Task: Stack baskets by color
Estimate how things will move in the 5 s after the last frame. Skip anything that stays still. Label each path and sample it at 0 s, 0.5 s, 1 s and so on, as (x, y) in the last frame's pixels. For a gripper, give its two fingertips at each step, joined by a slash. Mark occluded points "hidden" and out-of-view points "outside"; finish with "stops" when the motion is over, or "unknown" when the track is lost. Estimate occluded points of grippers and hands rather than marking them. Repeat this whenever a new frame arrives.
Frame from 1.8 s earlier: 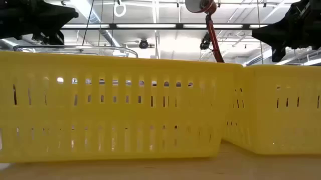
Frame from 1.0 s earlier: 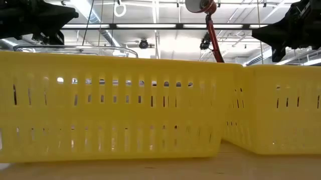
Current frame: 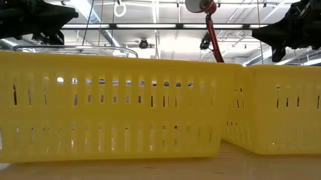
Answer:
robot's right gripper: (251, 33)/(250, 35) (251, 33)/(250, 35) (251, 33)/(250, 35) (251, 31)/(251, 33) (256, 12)/(255, 14) (254, 3)/(252, 5) (232, 5)/(230, 9) (214, 16)/(213, 26) (234, 55)/(235, 63) (296, 56)/(289, 63) outside/(307, 65)

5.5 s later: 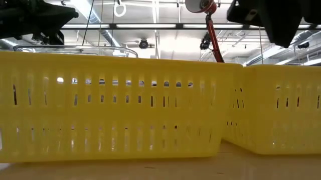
yellow slotted basket: (286, 109) (286, 109) (282, 109) (286, 91) (298, 35) (319, 12) hidden hidden hidden hidden hidden
robot's right gripper: (309, 23)/(278, 46) outside/(285, 67) outside/(294, 103) outside outside outside outside outside outside (273, 48)/(284, 57) (191, 27)/(208, 45)

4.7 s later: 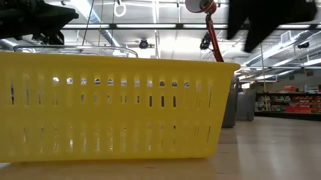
yellow slotted basket: (108, 107) (108, 107) (108, 107) (123, 92) (162, 80) (233, 27) (296, 10) hidden hidden hidden hidden
robot's right gripper: (230, 40)/(245, 53) (184, 42)/(204, 61) (187, 71)/(208, 92) (196, 92)/(213, 107) (210, 103)/(211, 104) (232, 44)/(232, 45) outside outside outside outside (278, 39)/(284, 48)

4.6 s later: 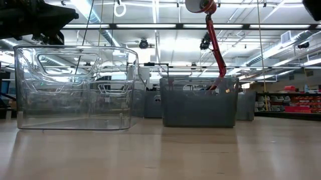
robot's right gripper: outside (261, 39)/(266, 49) (199, 45)/(203, 55) (172, 39)/(173, 45) (167, 48)/(166, 51) (160, 46)/(159, 47) (175, 67)/(174, 68) (183, 82)/(182, 81) (199, 89)/(201, 88) (210, 97)/(211, 96) (210, 94)/(211, 93)

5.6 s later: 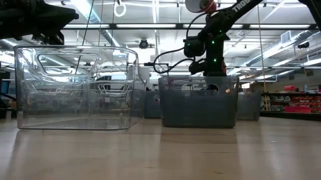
translucent gray basket: (199, 102) (198, 102) (198, 102) (198, 102) (198, 102) (198, 102) (199, 102) (199, 102) (232, 102) (252, 102) (265, 102)
translucent gray basket: (230, 102) (227, 100) (224, 98) (216, 88) (213, 71) (210, 58) (213, 53) (215, 48) (232, 64) (255, 76) (266, 81)
robot's right gripper: (212, 99)/(211, 98) (218, 103)/(218, 103) (213, 88)/(213, 88) (202, 74)/(202, 74) (205, 60)/(205, 60) (190, 26)/(190, 26) (184, 25)/(184, 25) (183, 29)/(183, 29) (194, 49)/(194, 49) (213, 63)/(213, 63) (225, 69)/(223, 68)

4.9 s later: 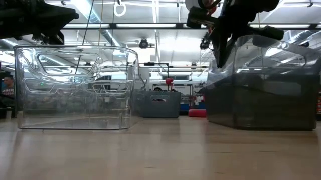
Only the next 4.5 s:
translucent gray basket: (262, 102) (275, 102) stops
translucent gray basket: (264, 78) (275, 91) stops
robot's right gripper: (222, 67)/(221, 67) (233, 77)/(222, 76) (225, 57)/(213, 57) (213, 43)/(205, 45) (200, 41)/(196, 45) (178, 32)/(179, 38) (161, 40)/(163, 45) (155, 35)/(158, 40) (150, 50)/(153, 52) (157, 84)/(159, 84)

